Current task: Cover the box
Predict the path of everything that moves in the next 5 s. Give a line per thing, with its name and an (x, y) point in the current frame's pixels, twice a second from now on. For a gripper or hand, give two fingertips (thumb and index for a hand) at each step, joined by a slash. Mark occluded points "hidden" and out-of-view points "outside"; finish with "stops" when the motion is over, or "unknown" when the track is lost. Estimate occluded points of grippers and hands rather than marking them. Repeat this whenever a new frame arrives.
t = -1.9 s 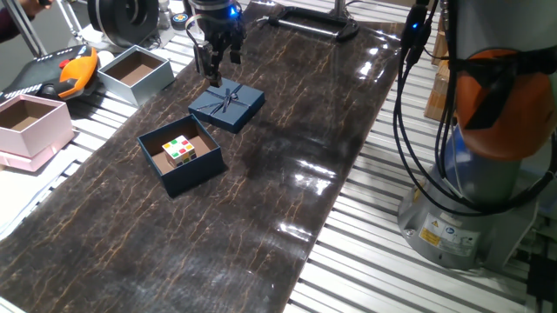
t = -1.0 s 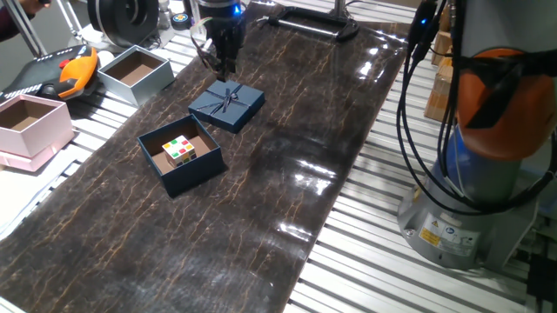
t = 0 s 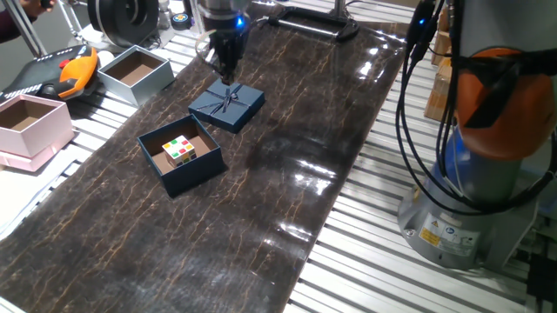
gripper: (228, 82)/(228, 82) (224, 87)/(224, 87) (222, 89)/(223, 89) (223, 88)/(224, 88) (224, 93)/(224, 93) (224, 94)/(225, 94) (225, 94)/(225, 94) (224, 94)/(225, 94) (223, 92)/(223, 92) (223, 92)/(223, 92) (223, 95)/(228, 92)

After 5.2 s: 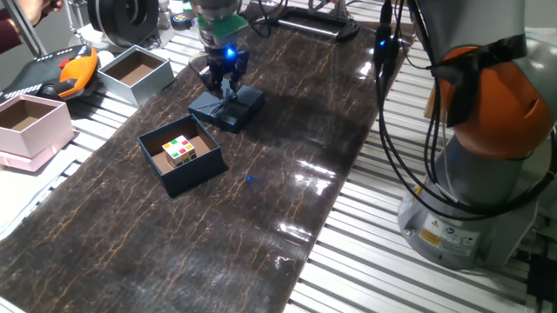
gripper: (221, 95)/(231, 90) (216, 98)/(239, 88) (219, 101)/(242, 91) (217, 102)/(241, 93) (216, 102)/(239, 93) (218, 102)/(237, 95) (222, 101)/(233, 97) (228, 99)/(229, 99) (228, 98)/(229, 98) (227, 95)/(228, 94) (226, 90)/(226, 89)

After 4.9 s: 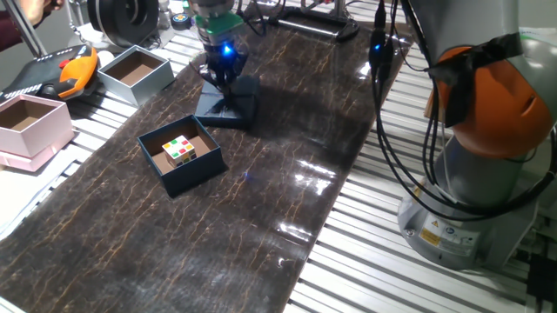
dark blue lid with ribbon: (227, 102) (226, 96) (225, 88) (222, 83) (215, 83) (205, 89) (198, 98) (195, 103) (194, 106) stops
human hand: (51, 7)/(61, 3) (46, 3)/(54, 1) (42, 3)/(49, 0) outside outside outside outside outside outside (33, 6)/(41, 2) outside
gripper: (226, 90)/(226, 90) (225, 84)/(225, 84) (224, 76)/(224, 75) (221, 72)/(222, 71) (214, 70)/(215, 70) (204, 77)/(204, 77) (196, 89)/(196, 88) (193, 97)/(193, 96) stops

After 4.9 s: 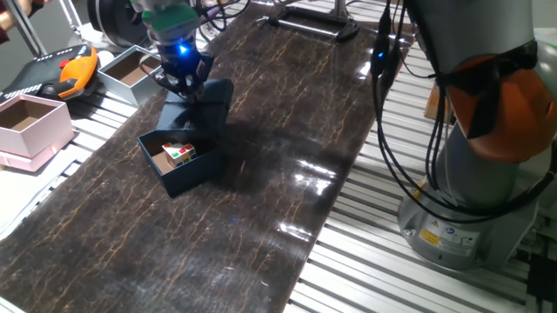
dark blue lid with ribbon: (195, 108) (195, 110) (189, 115) (184, 119) (179, 123) (176, 124) (174, 129) (171, 135) (171, 139) (174, 140) (176, 141)
gripper: (193, 97)/(193, 97) (193, 98)/(193, 97) (188, 99)/(189, 99) (182, 103)/(182, 103) (175, 107)/(176, 107) (170, 109)/(171, 109) (168, 113)/(168, 113) (164, 119)/(165, 119) (164, 122)/(164, 122) (167, 124)/(168, 124) (169, 124)/(169, 124)

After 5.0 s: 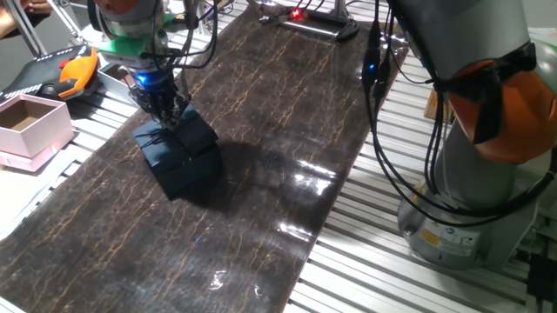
gripper: (169, 124)/(169, 124) (170, 125)/(171, 125) (171, 126)/(171, 126) (172, 127)/(173, 127) (173, 128)/(174, 128) (174, 129)/(175, 129) (175, 129)/(175, 129) (175, 130)/(176, 131) (174, 131)/(178, 132) (170, 128)/(184, 130) (182, 115)/(184, 115)

